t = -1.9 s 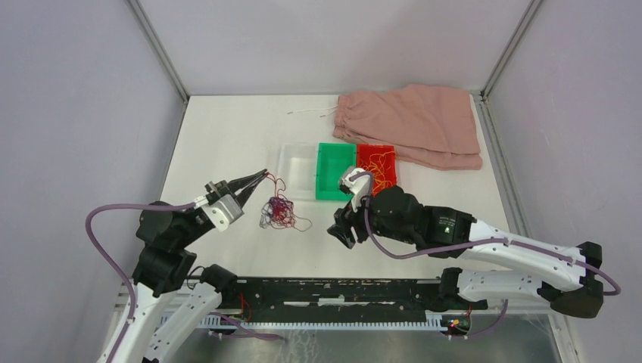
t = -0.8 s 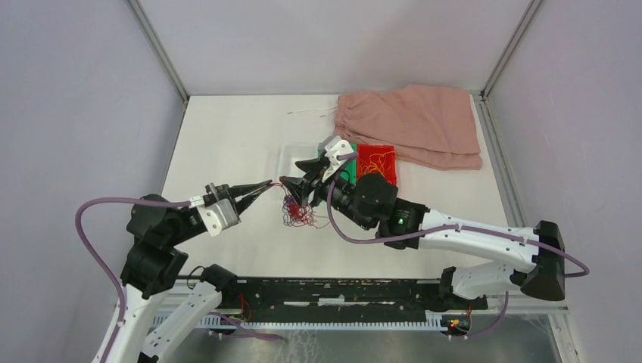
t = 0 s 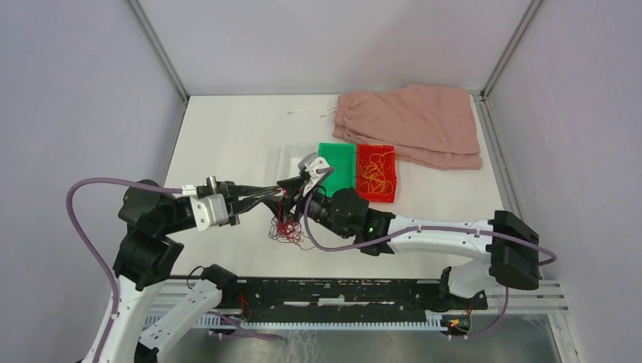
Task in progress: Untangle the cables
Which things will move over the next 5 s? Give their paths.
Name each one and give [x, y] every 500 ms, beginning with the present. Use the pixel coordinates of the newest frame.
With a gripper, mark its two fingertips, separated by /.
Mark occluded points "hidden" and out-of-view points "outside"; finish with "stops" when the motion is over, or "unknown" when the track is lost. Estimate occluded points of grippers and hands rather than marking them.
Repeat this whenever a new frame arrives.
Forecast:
tangled cable bundle: [288, 229] [290, 232] hidden [305, 212] [291, 206] [258, 223] [286, 222] [285, 203] [263, 238] [269, 252] [271, 239]
red cable: [286, 222] [280, 211] [276, 179] [267, 147] [241, 107] [244, 131] [255, 136] [258, 136] [251, 149] stops
red cable: [290, 231] [296, 233] hidden [305, 213] [292, 208] [248, 231] [280, 231] [284, 205] [264, 238] [269, 252] [271, 239]
robot's left gripper: [282, 188]/[282, 188] [279, 179]/[279, 179] [266, 147]/[266, 147] [241, 109]/[241, 109] [194, 51]/[194, 51] [219, 83]/[219, 83] [227, 99]/[227, 99] [231, 100]/[231, 100] stops
robot's right gripper: [262, 197]/[276, 182] [271, 208]/[285, 196] [289, 213]/[303, 203] [299, 220]/[312, 212] [307, 229]/[318, 222] [292, 218]/[308, 203] [262, 205]/[274, 189] [282, 192]/[287, 186] [276, 210]/[289, 198] [263, 232]/[268, 219] [271, 226]/[282, 211]

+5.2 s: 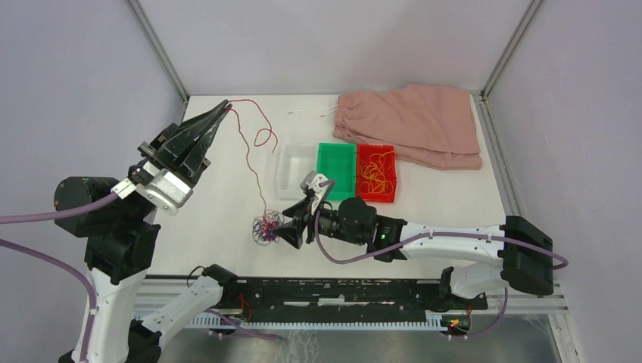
tangled cable bundle: [268, 228] [288, 198] [285, 200] [276, 231] [261, 263] [262, 235] [304, 234] [326, 228] [336, 228] [329, 242] [323, 247]
red cable: [254, 145] [259, 136] [258, 134] [252, 138] [249, 149] [248, 142] [248, 129] [233, 109] [207, 97] [276, 182] [273, 212]
red cable: [268, 228] hidden [284, 200] [279, 243] [263, 276] [254, 242] [299, 238] [320, 233] [329, 230] [322, 243] [315, 248]
robot's left gripper: [232, 101]/[232, 101] [230, 99]/[230, 99] [228, 94]/[228, 94] [218, 89]/[218, 89] [226, 94]/[226, 94] [223, 95]/[223, 95] [204, 72]/[204, 72] [155, 5]/[155, 5] outside [233, 107]/[233, 107] [226, 167]/[227, 168]
robot's right gripper: [272, 229]/[282, 213] [269, 205]/[276, 197] [287, 210]/[289, 209] [288, 222]/[299, 212] [274, 255]/[281, 240] [269, 237]/[269, 237] [326, 242]/[326, 242] [350, 239]/[350, 239] [364, 248]/[365, 248] [339, 241]/[354, 231] [318, 246]/[329, 231]

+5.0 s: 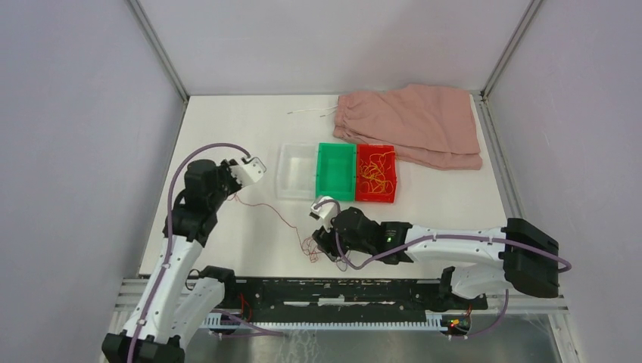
tangled cable bundle: [323, 248] [328, 247] [328, 246] [326, 244] [325, 242] [319, 243] [310, 246] [306, 229] [297, 235] [306, 227] [301, 241]
red cable: [273, 214] [299, 234] [309, 242] [310, 242] [311, 242] [307, 240] [300, 238] [279, 221] [281, 219] stops
red cable: [315, 249] [321, 247] [322, 246] [321, 244] [320, 242] [315, 243] [307, 244] [308, 225] [297, 243] [305, 226] [304, 246]
robot's left gripper: [224, 169]/[227, 172] [270, 196]/[273, 227] [317, 226]/[314, 254] [319, 242]/[319, 250] [315, 229]/[315, 229] [300, 224]/[300, 224] [296, 219]/[296, 219] [291, 193]/[291, 193] [288, 188]/[288, 188] stops
robot's right gripper: [318, 246]/[329, 231] [323, 235]/[334, 224] [333, 219]/[345, 212] [351, 213]/[361, 209] [342, 219]/[358, 211] [315, 226]/[326, 215] [309, 237]/[316, 230] [318, 228]/[321, 226] [323, 217]/[338, 204] [297, 219]/[307, 198] [282, 219]/[286, 211]

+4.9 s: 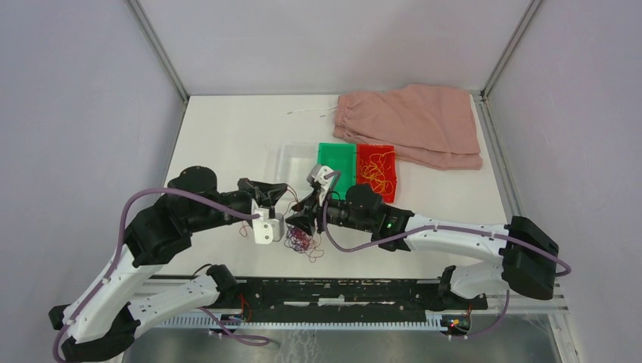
tangled cable bundle: [301, 239] [300, 246] [322, 251] [317, 233] [313, 216] [307, 210] [297, 208] [251, 206] [212, 204] [261, 212] [223, 214]
red cable: [282, 215] [282, 213] [289, 196] [292, 176] [268, 168] [255, 169] [246, 165] [213, 162] [196, 165] [220, 166] [204, 168]
red cable: [305, 244] [301, 254] [321, 259] [315, 240] [319, 228] [315, 222] [307, 220] [263, 217] [215, 217] [261, 224] [230, 222]
robot's left gripper: [288, 188]/[288, 188] [289, 180]/[289, 180] [279, 155]/[279, 155] [275, 122]/[275, 122] [230, 97]/[230, 97] [226, 102]/[226, 102] [206, 94]/[206, 94] [181, 91]/[181, 91] [185, 105]/[185, 105] stops
robot's right gripper: [286, 220]/[291, 209] [287, 227]/[291, 221] [303, 233]/[307, 228] [307, 224]/[312, 219] [319, 237]/[328, 229] [324, 229]/[329, 224] [332, 233]/[338, 227] [333, 235]/[340, 230] [303, 237]/[316, 225] [290, 241]/[299, 231] [292, 243]/[298, 235]

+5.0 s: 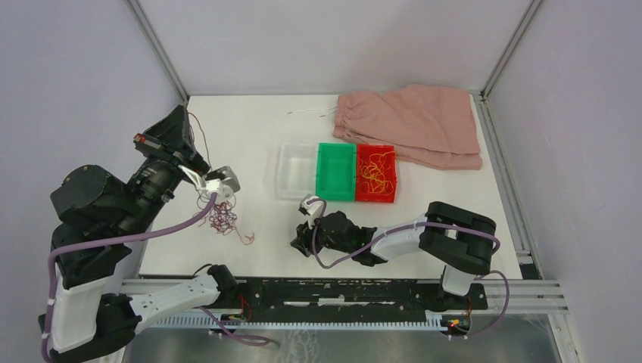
tangled cable bundle: [220, 215] [256, 206] [249, 209] [256, 223] [247, 219] [251, 226] [247, 232] [248, 233] [263, 226] [300, 216] [290, 222]
red cable: [203, 168] [220, 163] [221, 166] [217, 181] [216, 183] [218, 185] [218, 195] [218, 197] [227, 209] [272, 239] [268, 264]
red cable: [228, 222] [256, 209] [250, 208] [262, 229] [261, 226] [263, 231] [261, 236] [262, 237] [279, 230] [302, 219] [293, 222]
robot's left gripper: [188, 107]/[188, 107] [191, 111]/[191, 111] [189, 113]/[189, 113] [193, 120]/[193, 120] [197, 130]/[197, 130] [198, 138]/[198, 138] [206, 153]/[206, 153] [204, 155]/[204, 155] [214, 175]/[214, 175] [242, 204]/[245, 236] [273, 199]/[278, 217]
robot's right gripper: [291, 243]/[298, 235] [259, 250]/[271, 231] [281, 247]/[292, 233] [286, 243]/[296, 229] [287, 235]/[297, 220] [285, 243]/[294, 230] [277, 236]/[287, 221] [273, 232]/[277, 225] [288, 219]/[288, 219] [289, 202]/[289, 202] [284, 201]/[284, 201]

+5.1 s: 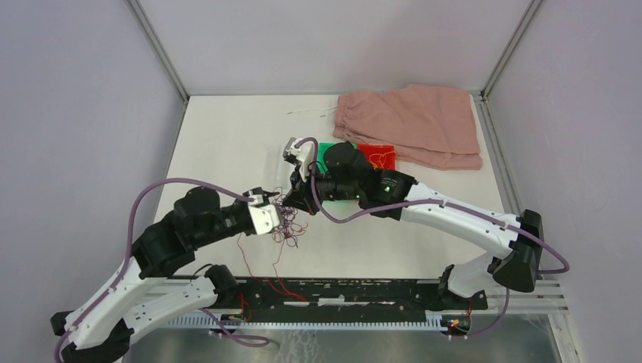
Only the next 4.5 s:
tangled cable bundle: [288, 224] [299, 230] [304, 228] [308, 222] [321, 201] [330, 198] [327, 204] [330, 203] [332, 209] [332, 216]
red cable: [267, 270] [268, 270] [268, 269] [266, 262] [269, 245] [275, 236] [275, 235] [282, 234] stops
red cable: [291, 223] [301, 231] [306, 228] [309, 221] [322, 199] [328, 191] [323, 197] [314, 188] [302, 163] [292, 133]
robot's left gripper: [281, 194]/[286, 211] [294, 195]/[296, 207] [299, 197]/[300, 206] [302, 201]/[302, 201] [327, 169]/[327, 169] [335, 161]/[335, 161] [331, 164]/[331, 164] [318, 152]/[318, 152] [312, 133]/[312, 133] [274, 70]/[274, 70]
robot's right gripper: [284, 202]/[284, 202] [293, 203]/[293, 203] [299, 205]/[299, 205] [296, 210]/[301, 197] [354, 167]/[373, 147] [331, 169]/[350, 144] [312, 169]/[322, 152] [322, 186]/[330, 176] [317, 200]/[325, 192] [326, 220]/[336, 213]

